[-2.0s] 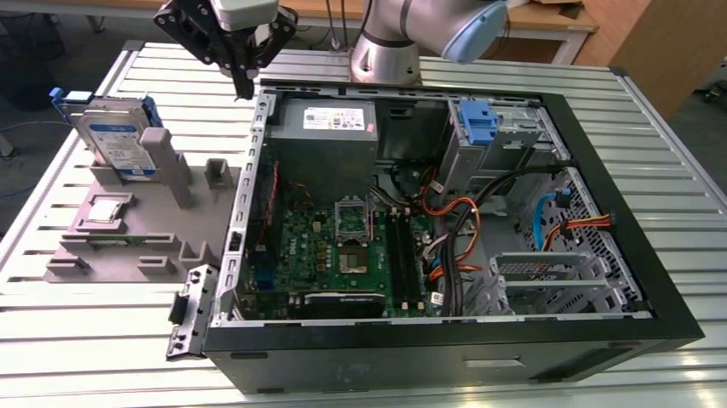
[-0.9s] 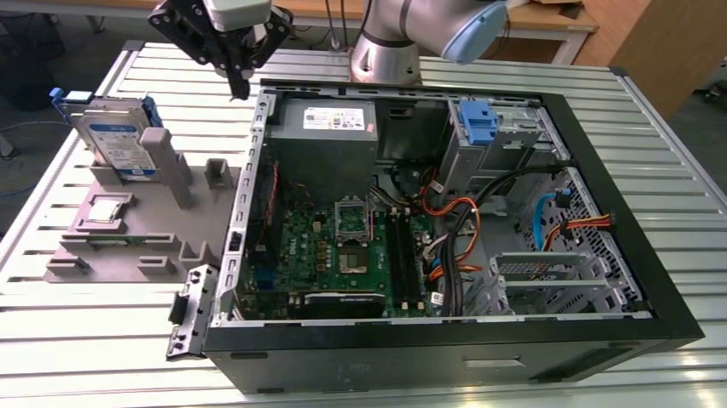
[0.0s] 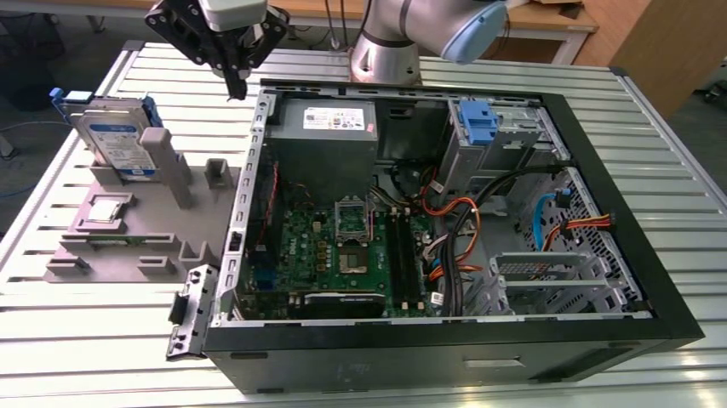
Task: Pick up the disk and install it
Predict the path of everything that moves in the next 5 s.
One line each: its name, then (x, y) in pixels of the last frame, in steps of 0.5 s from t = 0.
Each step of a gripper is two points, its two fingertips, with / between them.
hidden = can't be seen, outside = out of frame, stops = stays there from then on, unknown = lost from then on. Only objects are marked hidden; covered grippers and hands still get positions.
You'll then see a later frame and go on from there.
gripper: (242, 98)/(242, 98) (241, 98)/(241, 98) (239, 98)/(239, 98) (239, 98)/(238, 98) (238, 97)/(237, 97) (237, 96)/(237, 96) (235, 94)/(234, 94) (229, 93)/(229, 93) (224, 92)/(223, 92) (217, 92)/(217, 92) (211, 91)/(211, 91)

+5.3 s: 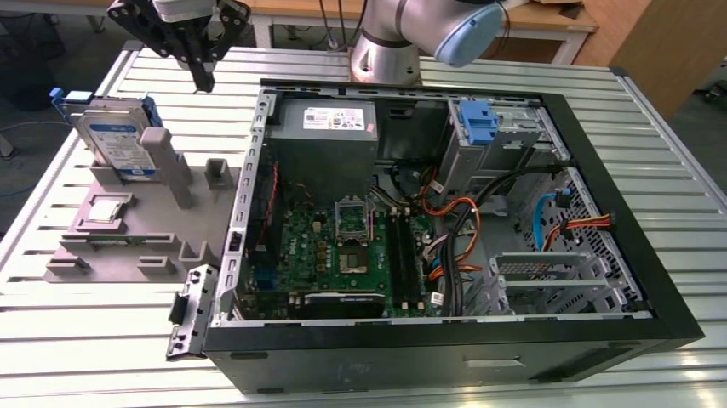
gripper: (209, 91)/(209, 91) (209, 91)/(209, 91) (209, 91)/(209, 91) (200, 91)/(200, 91) stops

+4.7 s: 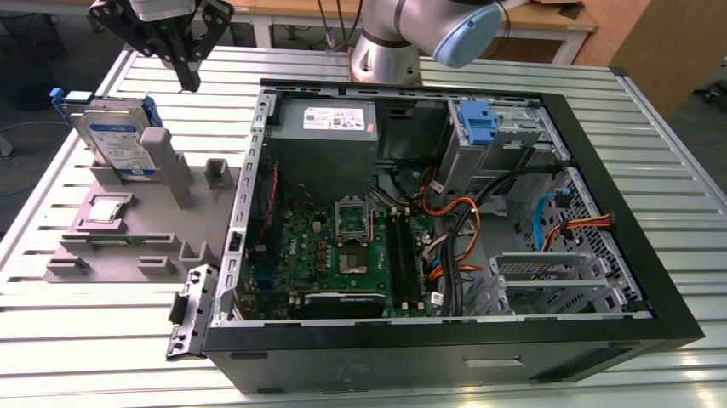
gripper: (195, 91)/(195, 91) (195, 91)/(194, 91) (193, 91)/(193, 91) (189, 91)/(189, 91) (187, 91)/(187, 91) (187, 87)/(187, 87) (174, 86)/(173, 86) (159, 87)/(159, 87) stops

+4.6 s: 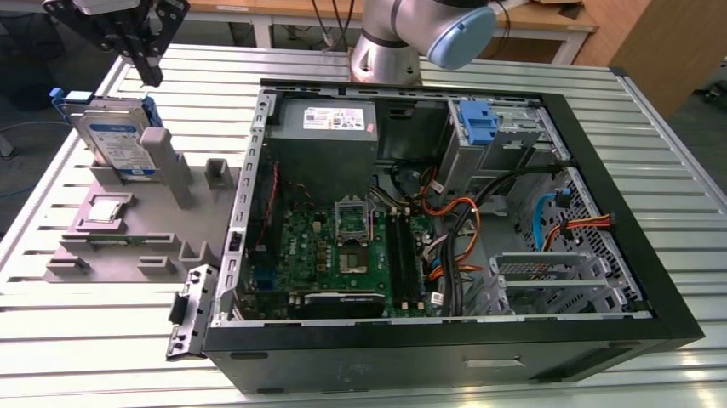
gripper: (157, 87)/(157, 87) (157, 87)/(157, 87) (155, 85)/(155, 85) (153, 83)/(153, 83) (149, 82)/(149, 82) (142, 81)/(142, 81) (132, 80)/(132, 80) (121, 79)/(121, 79) (114, 79)/(113, 79) (108, 80)/(107, 80) (102, 80)/(101, 80)

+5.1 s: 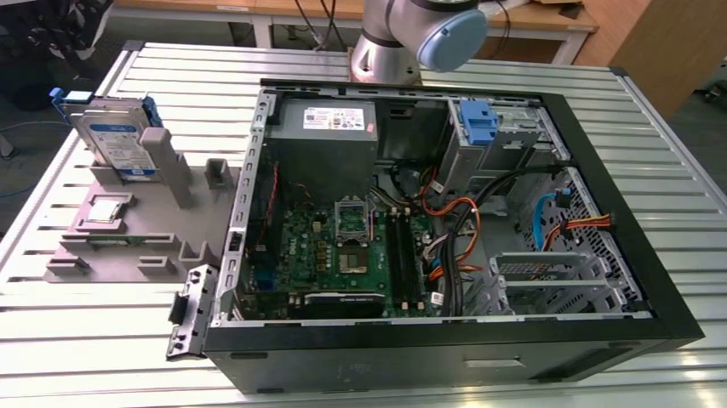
gripper: (96, 80)/(96, 80) (75, 81)/(74, 81) (68, 82)/(68, 82) stops

